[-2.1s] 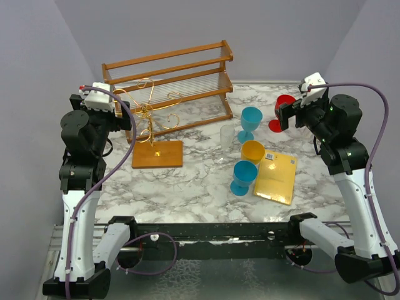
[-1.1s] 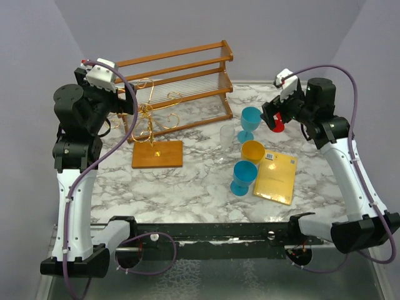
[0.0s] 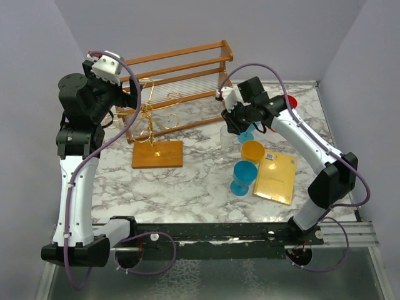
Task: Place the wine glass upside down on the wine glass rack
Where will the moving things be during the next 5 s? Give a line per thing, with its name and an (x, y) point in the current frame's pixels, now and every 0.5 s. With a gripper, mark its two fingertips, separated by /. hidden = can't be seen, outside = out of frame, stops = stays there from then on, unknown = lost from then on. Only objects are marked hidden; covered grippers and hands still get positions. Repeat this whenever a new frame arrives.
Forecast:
clear ribbed wine glass: (226, 142) (225, 131) (225, 94) (220, 67) (206, 76) (204, 76) (200, 80) (151, 67) (85, 61) (72, 85) (89, 115)
robot's left gripper: (114, 74)/(142, 84) (116, 74)/(144, 86) (134, 73)/(157, 82) (157, 69)/(171, 76) (167, 73)/(174, 77) (172, 77)/(173, 77) (165, 75)/(165, 75) (123, 60)/(124, 60) (31, 60)/(33, 60) (15, 71)/(16, 71) (65, 88)/(66, 89)
robot's right gripper: (228, 131)/(231, 128) (226, 121)/(227, 120) (246, 72)/(247, 71) (244, 56)/(246, 55) (233, 64)/(234, 63) (232, 64)/(232, 63) (226, 79)/(236, 64) (239, 91)/(259, 65) (228, 129)/(241, 106) (227, 135)/(239, 113) (227, 135)/(240, 113)

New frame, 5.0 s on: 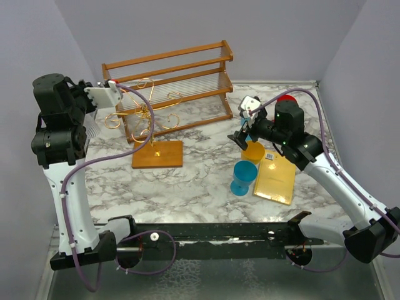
clear ribbed wine glass: (89, 115) (111, 124) (132, 121) (129, 116) (129, 114) (128, 114) (126, 117) stops
robot's left gripper: (66, 88)/(67, 89) (107, 98)/(107, 99) (127, 92)/(128, 93) (120, 86)/(120, 87) (116, 82)/(116, 83) (111, 84)/(111, 84) (112, 90)/(113, 91) (116, 97)/(117, 99) (116, 95)/(118, 100) (116, 98)/(119, 106) (118, 92)/(124, 109)

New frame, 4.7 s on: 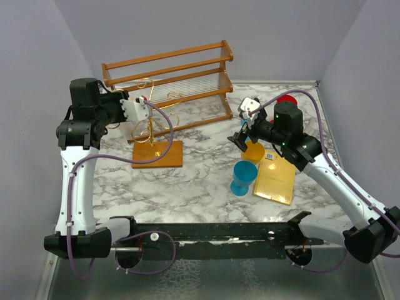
clear smooth wine glass: (308, 134) (308, 134) hidden (308, 134) (308, 134) (308, 134) (308, 134) (310, 129) (322, 102) (299, 80) (257, 67)
robot's left gripper: (116, 97)/(120, 107) (118, 86)/(128, 108) (113, 66)/(139, 88) (105, 63)/(135, 79) (104, 68)/(135, 82) (105, 68)/(135, 82) (105, 68)/(135, 82) (104, 68)/(134, 82) (102, 68)/(133, 81) (106, 67)/(136, 79) (122, 67)/(146, 77)
robot's right gripper: (228, 137)/(241, 114) (228, 137)/(240, 115) (240, 128)/(257, 108) (293, 106)/(320, 99) (313, 114)/(337, 111) (316, 122)/(330, 120) (317, 125)/(323, 123) (318, 121)/(320, 121) (331, 98)/(333, 97) (316, 66)/(318, 65) (267, 57)/(269, 55)

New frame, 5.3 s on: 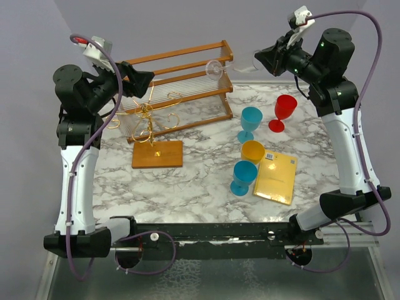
clear smooth wine glass: (234, 64) (226, 64) (223, 67) (224, 69) (224, 69) (222, 72) (215, 73) (190, 64) (154, 56) (106, 61) (67, 73)
robot's left gripper: (134, 66)/(153, 72) (169, 68)/(183, 71) (186, 72)/(194, 73) (189, 75)/(194, 75) (191, 74)/(192, 74) (191, 72)/(191, 72) (180, 69)/(181, 69) (154, 60)/(155, 60) (112, 46)/(114, 47) (45, 61)/(48, 61) (27, 73)/(30, 74)
robot's right gripper: (255, 54)/(257, 52) (248, 50)/(250, 48) (245, 57)/(246, 56) (246, 57)/(247, 55) (246, 57)/(247, 56) (249, 64)/(252, 61) (251, 68)/(258, 62) (254, 76)/(267, 62) (243, 111)/(257, 94) (242, 121)/(255, 103) (242, 122)/(254, 104)

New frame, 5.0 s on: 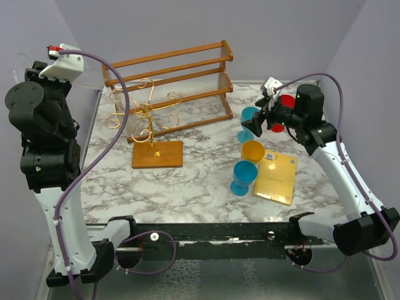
clear smooth wine glass: (64, 74) (87, 62) (113, 58) (126, 64) (129, 74) (135, 86) (140, 95) (148, 101) (158, 106) stops
robot's left gripper: (29, 71)/(32, 72) (58, 51)/(60, 52) (84, 45)/(85, 46) (102, 47)/(103, 48) (109, 54)/(110, 56) (121, 66)/(122, 67) (130, 74)/(131, 75) (137, 77)/(137, 79) (146, 81)/(147, 83) (148, 76)/(148, 78) (145, 76)/(146, 77)

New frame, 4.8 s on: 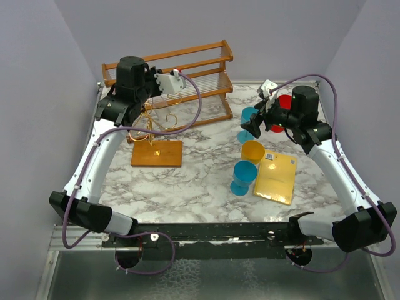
robot's left gripper: (146, 76)/(147, 77) (143, 76)/(143, 77) (142, 80)/(143, 82) (142, 85)/(143, 86) (143, 84)/(146, 90) (146, 81)/(150, 90) (148, 72)/(157, 84) (136, 70)/(159, 87) (134, 72)/(158, 89) stops
robot's right gripper: (241, 125)/(254, 107) (241, 125)/(254, 107) (241, 125)/(254, 106) (241, 125)/(254, 107) (241, 125)/(254, 107) (241, 125)/(254, 107) (243, 123)/(258, 106) (251, 117)/(268, 103) (254, 112)/(264, 105) (253, 115)/(261, 110) (254, 116)/(259, 113)

